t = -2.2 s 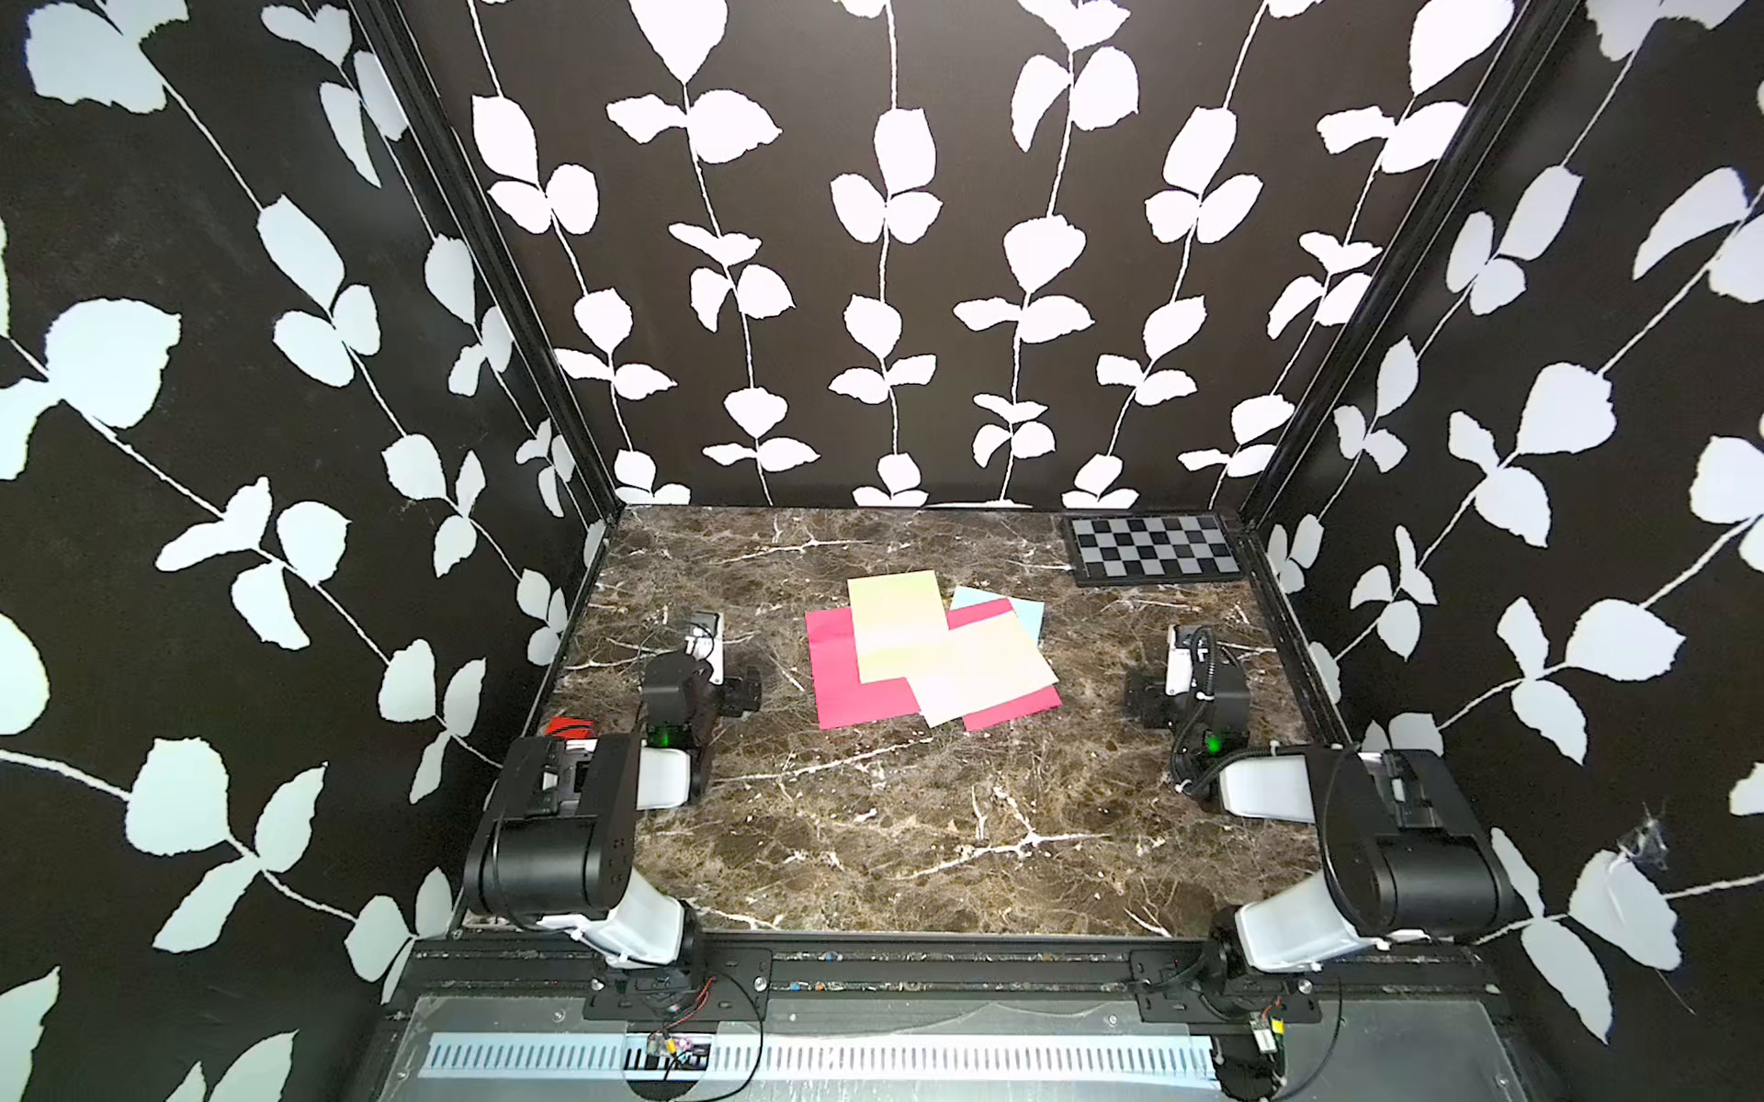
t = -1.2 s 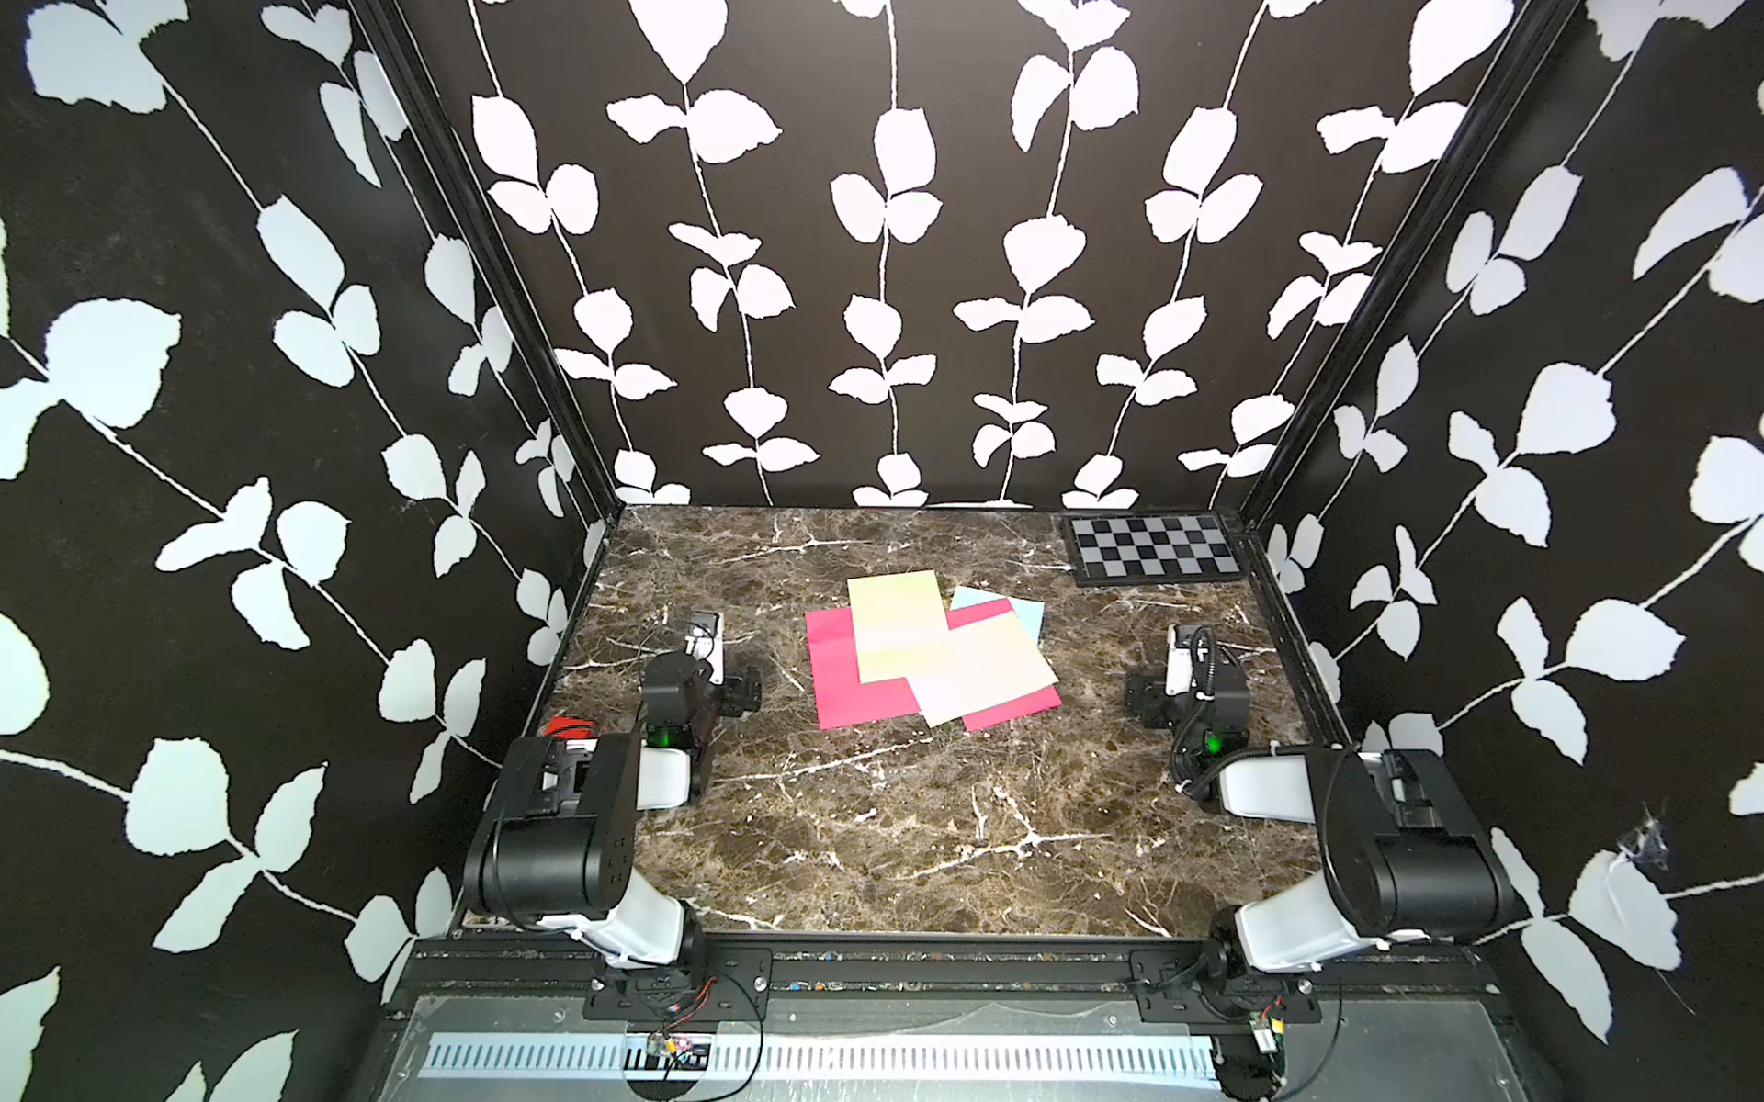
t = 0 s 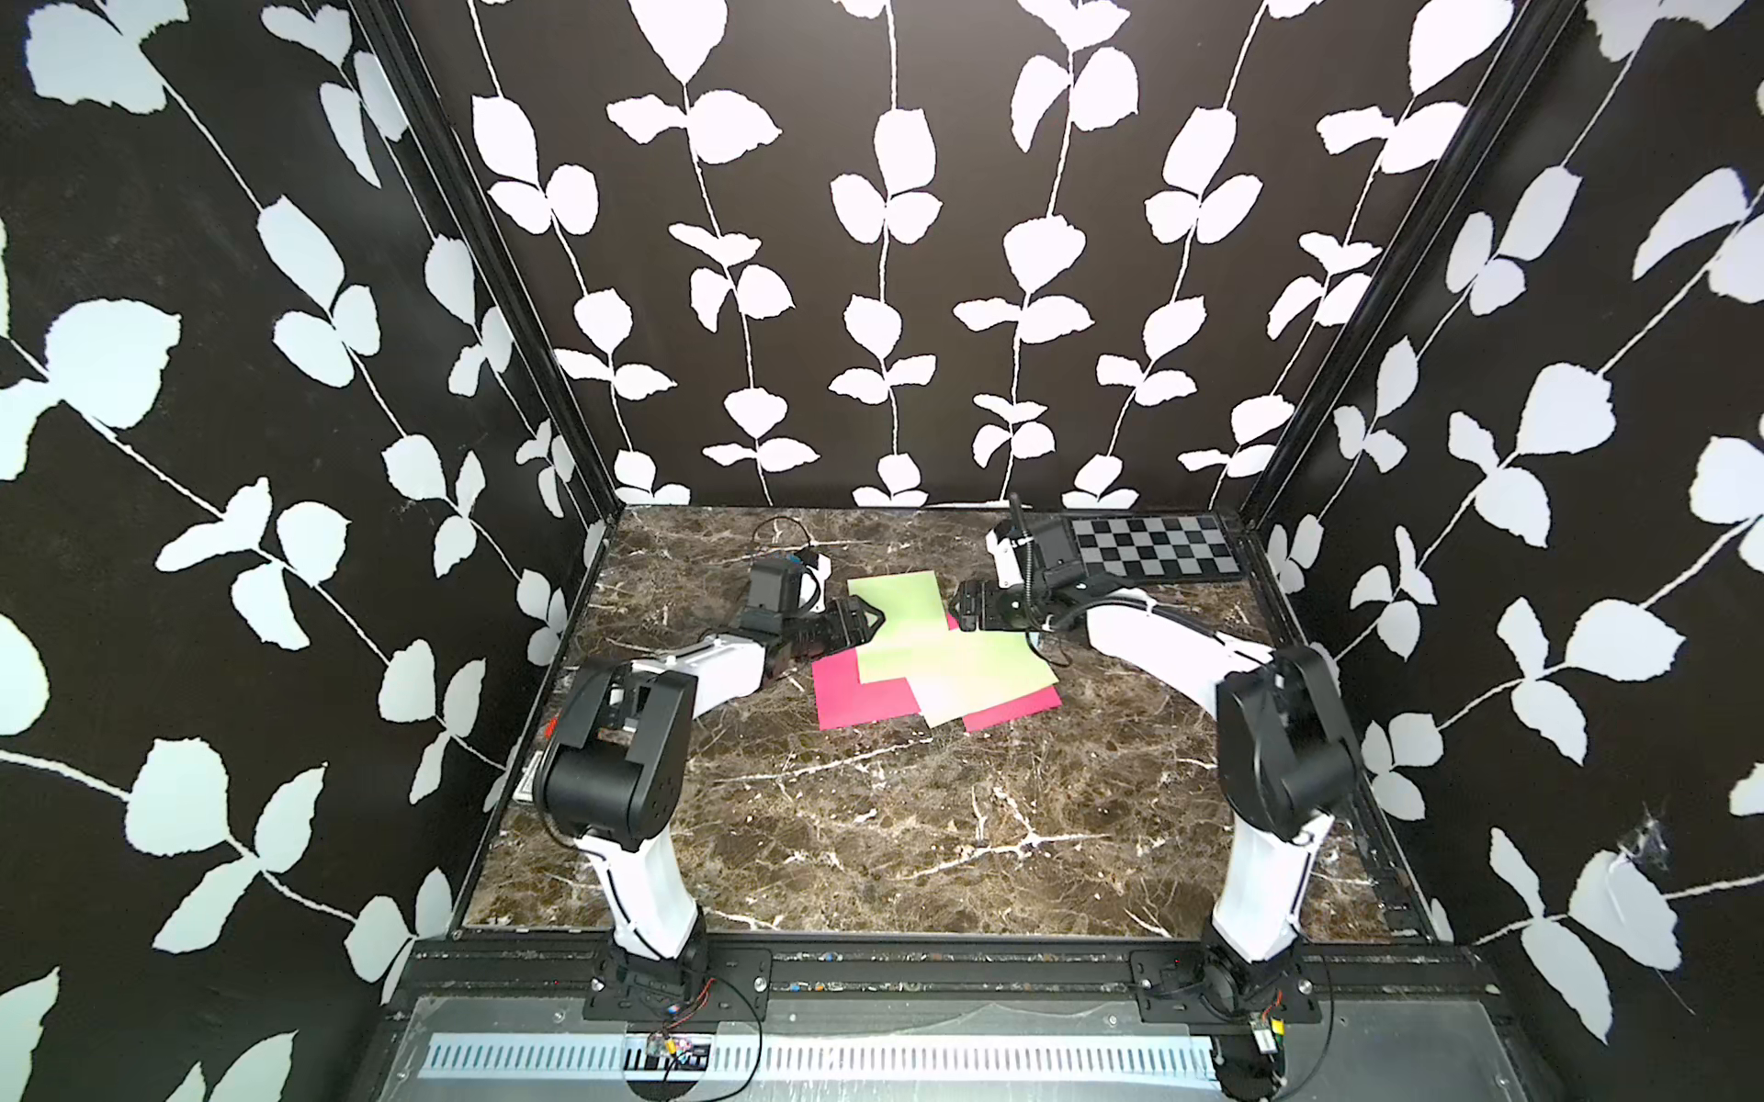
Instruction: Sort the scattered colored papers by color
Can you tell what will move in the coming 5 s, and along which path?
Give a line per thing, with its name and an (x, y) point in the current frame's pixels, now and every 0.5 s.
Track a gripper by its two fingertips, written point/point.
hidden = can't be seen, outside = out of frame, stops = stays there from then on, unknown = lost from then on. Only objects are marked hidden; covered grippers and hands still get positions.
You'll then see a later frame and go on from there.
robot's left gripper: (846, 630)/(880, 617) (861, 651)/(895, 633) (857, 655)/(893, 634) (854, 661)/(892, 639) (862, 655)/(894, 633) (856, 661)/(891, 637) (859, 668)/(893, 642) (872, 671)/(901, 648) (879, 668)/(887, 662) (885, 652)/(886, 652) (909, 614)/(910, 614)
robot's right gripper: (951, 606)/(1000, 607) (910, 630)/(947, 641) (904, 626)/(941, 638) (903, 626)/(940, 639) (902, 625)/(939, 639) (901, 625)/(938, 639) (899, 624)/(936, 638) (898, 624)/(935, 638) (897, 623)/(934, 637) (901, 626)/(938, 640) (935, 583)/(972, 594)

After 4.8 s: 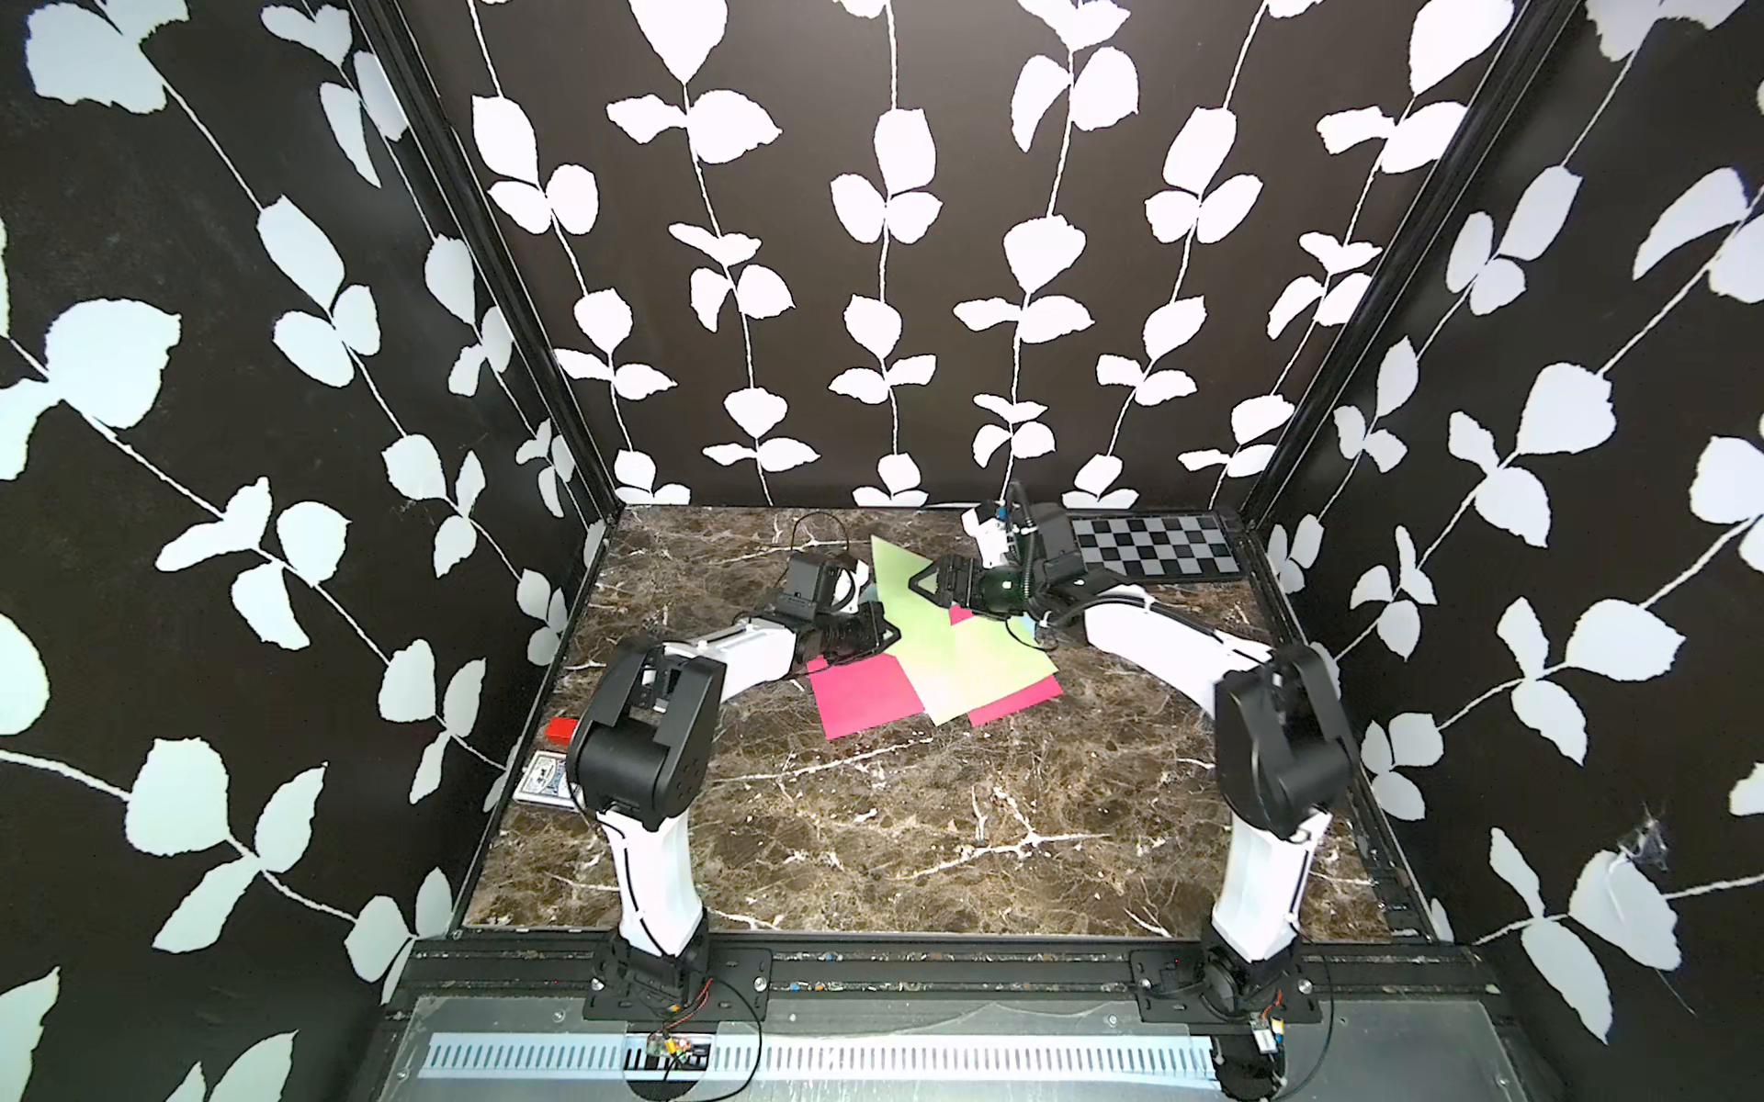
light green paper sheet: (918, 606) (928, 601) (935, 603) (940, 602) (945, 597) (945, 587) (945, 610) (951, 601) (940, 628) (868, 672) (751, 729)
robot's left gripper: (899, 636)/(900, 636) (923, 601)/(924, 601) (931, 602)/(931, 602) (928, 607)/(928, 607) (916, 614)/(917, 614) (909, 621)/(910, 621) (910, 626)/(910, 626) (909, 628)/(911, 628) (895, 621)/(914, 621) (811, 582)/(850, 581) (757, 591)/(814, 590)
robot's right gripper: (909, 585)/(948, 596) (979, 604)/(1008, 627) (973, 580)/(975, 609) (968, 566)/(963, 592) (971, 567)/(966, 588) (972, 573)/(971, 589) (970, 597)/(973, 608) (973, 601)/(974, 603) (973, 608)/(973, 609) (895, 636)/(896, 637) (767, 731)/(768, 731)

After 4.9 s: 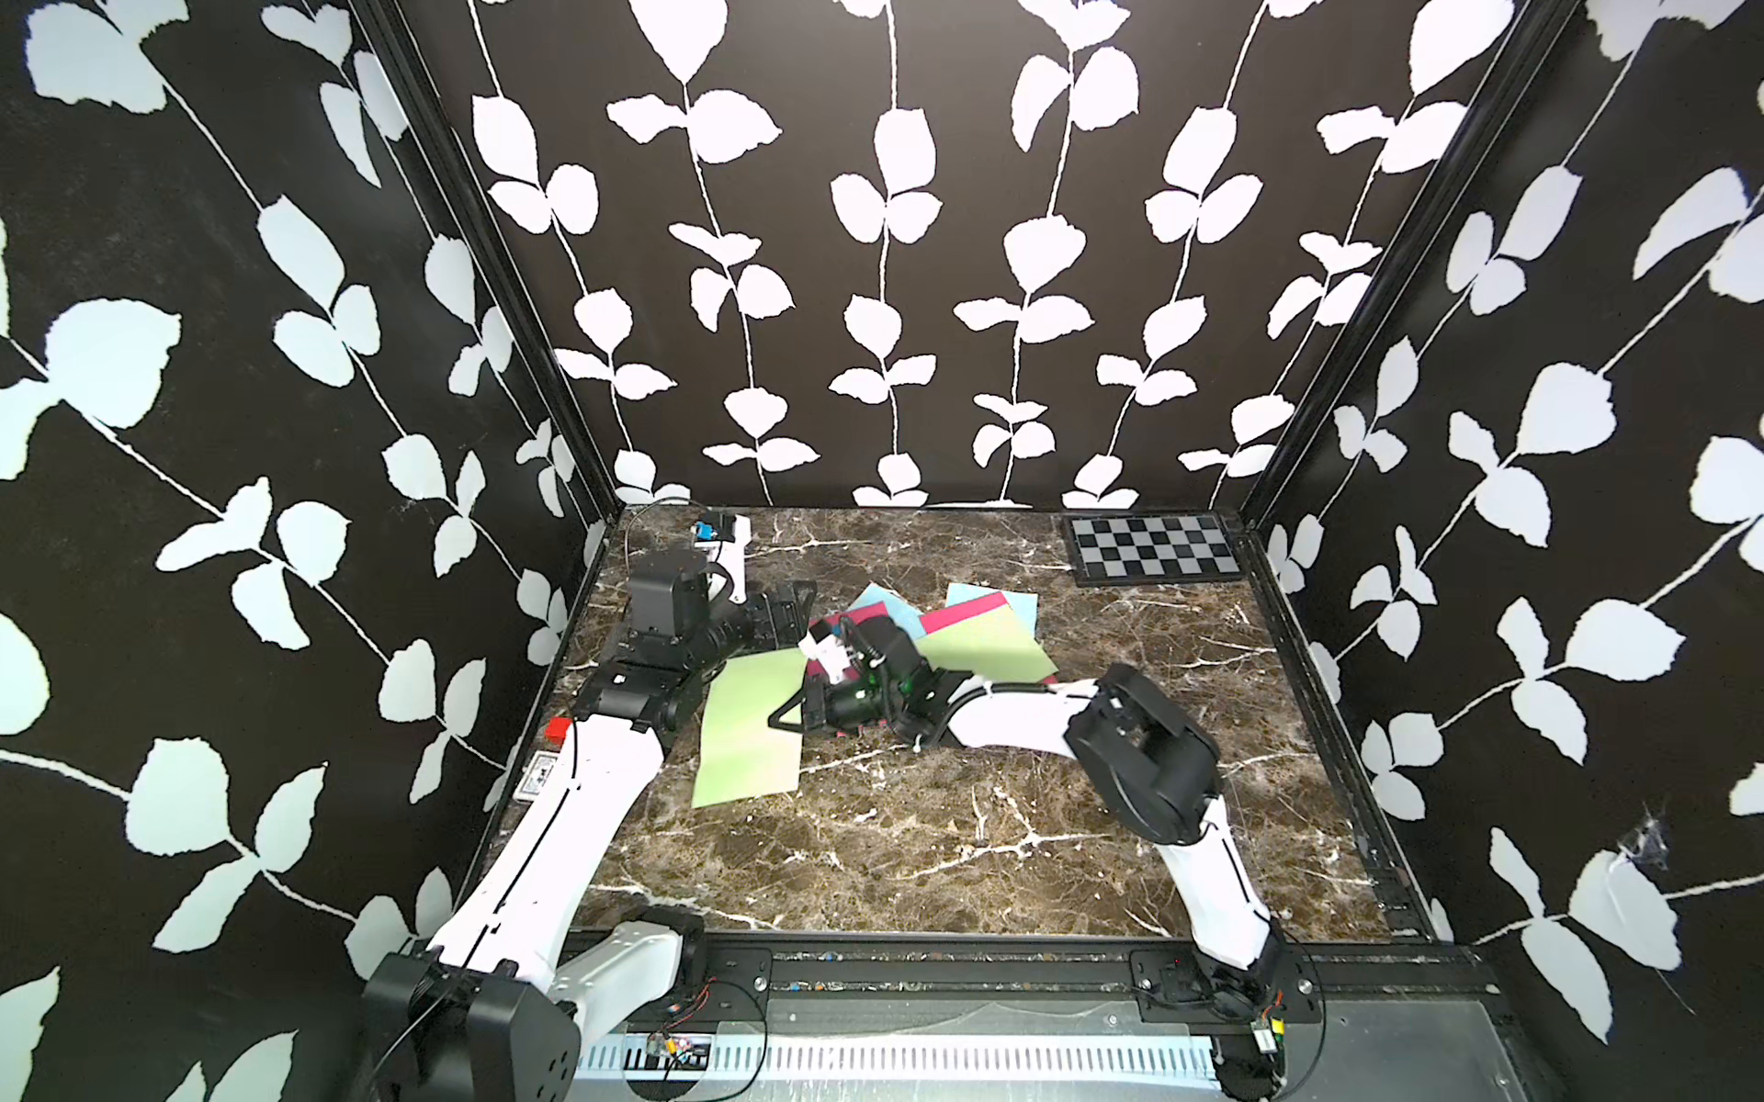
light green paper sheet: (753, 725) (744, 757) (735, 779) stops
robot's left gripper: (758, 587)/(814, 587) (762, 607)/(818, 606) (765, 613)/(820, 610) (768, 618)/(822, 614) (769, 620)/(823, 617) (769, 620)/(823, 616) (769, 620)/(824, 616) (769, 622)/(823, 618) (823, 646)/(858, 639) (915, 622)/(920, 621) (937, 639)/(941, 638)
robot's right gripper: (770, 720)/(772, 720) (776, 749)/(777, 750) (758, 791)/(759, 791) (745, 787)/(761, 795) (753, 791)/(786, 802) (743, 792)/(784, 801) (753, 796)/(799, 800) (790, 794)/(840, 794) (924, 690)/(971, 699) (969, 687)/(1010, 708) (966, 668)/(1000, 695)

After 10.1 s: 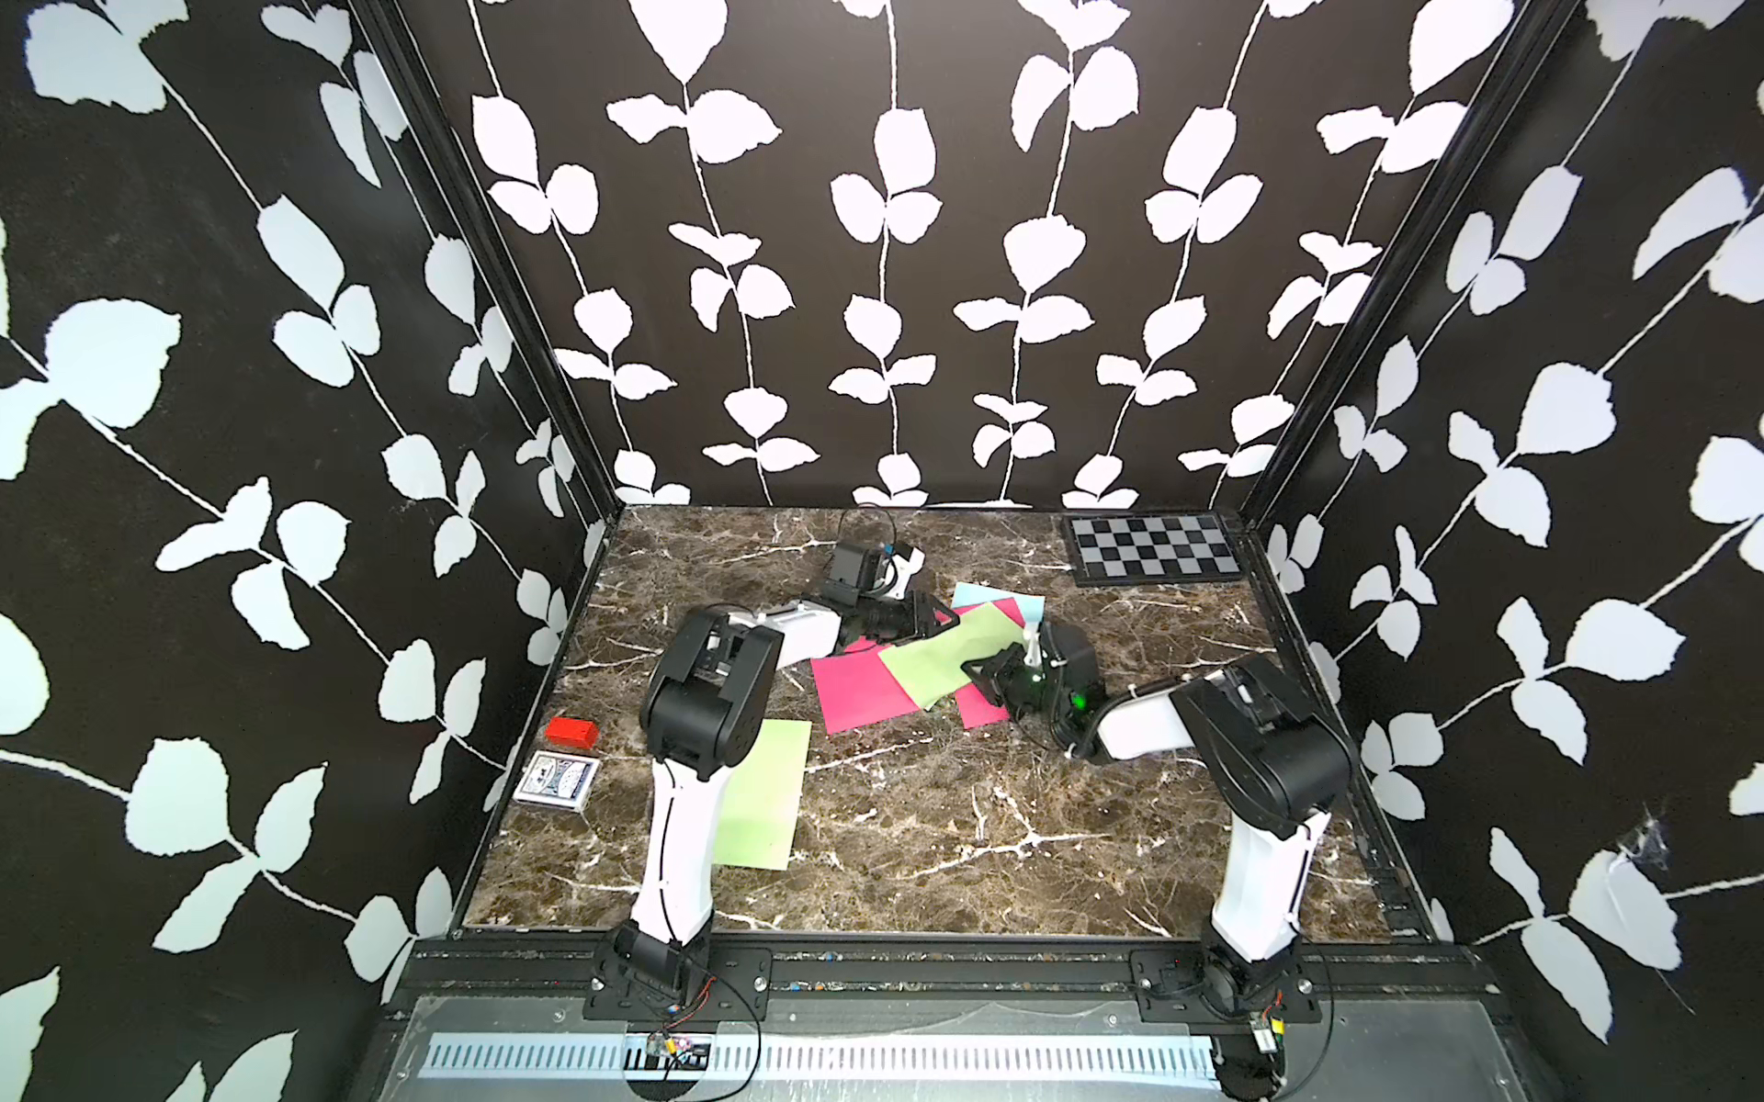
pale yellow-green paper sheet: (954, 656) (944, 662) (938, 667) (935, 661) (930, 647) (925, 644) (932, 643) (932, 647) (934, 647) (923, 621) (907, 619)
robot's left gripper: (941, 625)/(958, 620) (883, 558)/(902, 557) (893, 601)/(902, 604) (895, 605)/(903, 609) (901, 612)/(907, 617) (904, 621)/(908, 625) (907, 631)/(910, 633) (909, 634)/(909, 635) (913, 637)/(913, 637) (907, 629)/(908, 629) (892, 604)/(893, 604)
robot's right gripper: (963, 666)/(963, 667) (950, 650)/(951, 651) (953, 677)/(954, 678) (954, 678)/(954, 678) (947, 659)/(948, 659) (949, 669)/(950, 669) (957, 657)/(958, 657) (962, 664)/(963, 664) (959, 663)/(966, 662) (971, 652)/(1000, 648) (1001, 654)/(1040, 654)

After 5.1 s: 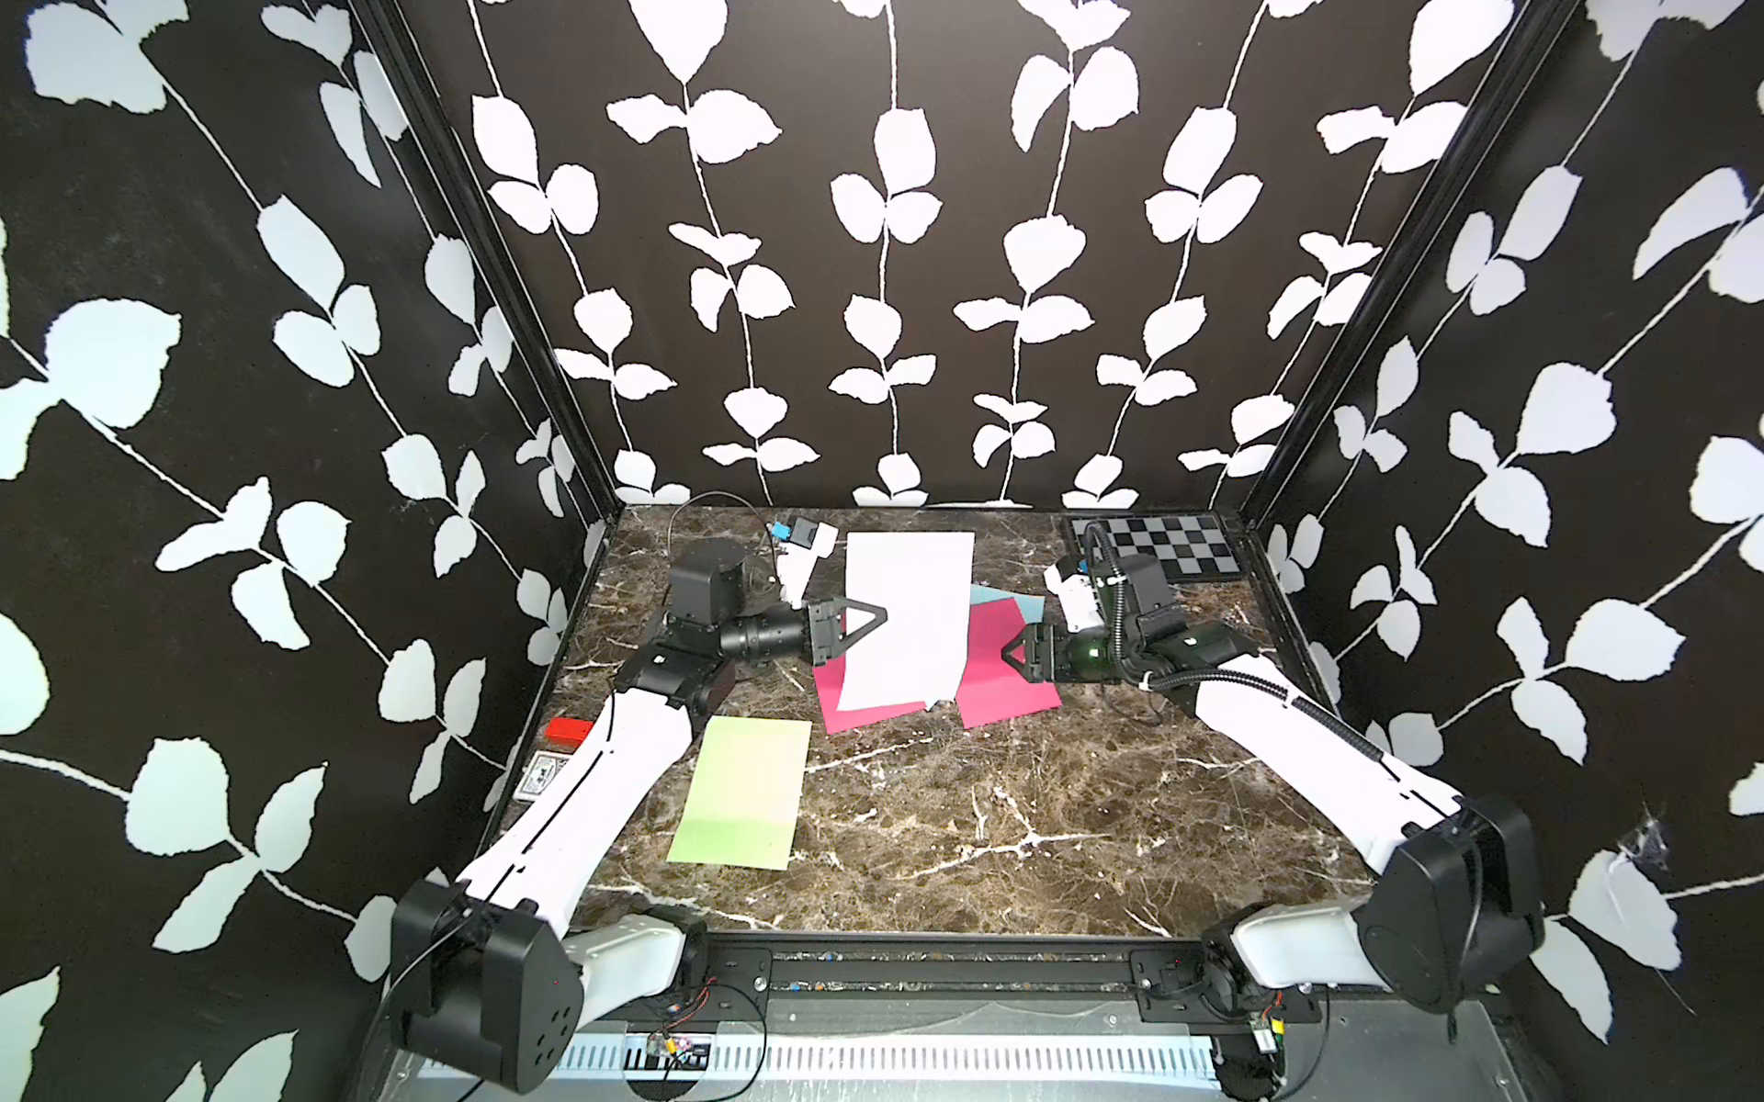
pale yellow-green paper sheet: (904, 620) (829, 716) (786, 766) (809, 737) (863, 669) (871, 660) (876, 678) (863, 684) (828, 664) (762, 702) (750, 744)
robot's left gripper: (884, 615)/(885, 615) (828, 719)/(829, 719) (789, 762)/(790, 761) (819, 728)/(820, 728) (848, 663)/(849, 663) (850, 654)/(851, 654) (847, 666)/(848, 666) (836, 668)/(856, 665) (757, 666)/(804, 661) (681, 674)/(752, 664) (675, 682)/(751, 672)
robot's right gripper: (1004, 653)/(1044, 654) (1013, 654)/(1057, 660) (1010, 663)/(1052, 671) (958, 672)/(984, 683) (910, 668)/(920, 668) (894, 680)/(898, 681) (895, 680)/(897, 679) (882, 682)/(882, 682) (850, 668)/(850, 669) (775, 700)/(775, 701) (761, 717)/(762, 718)

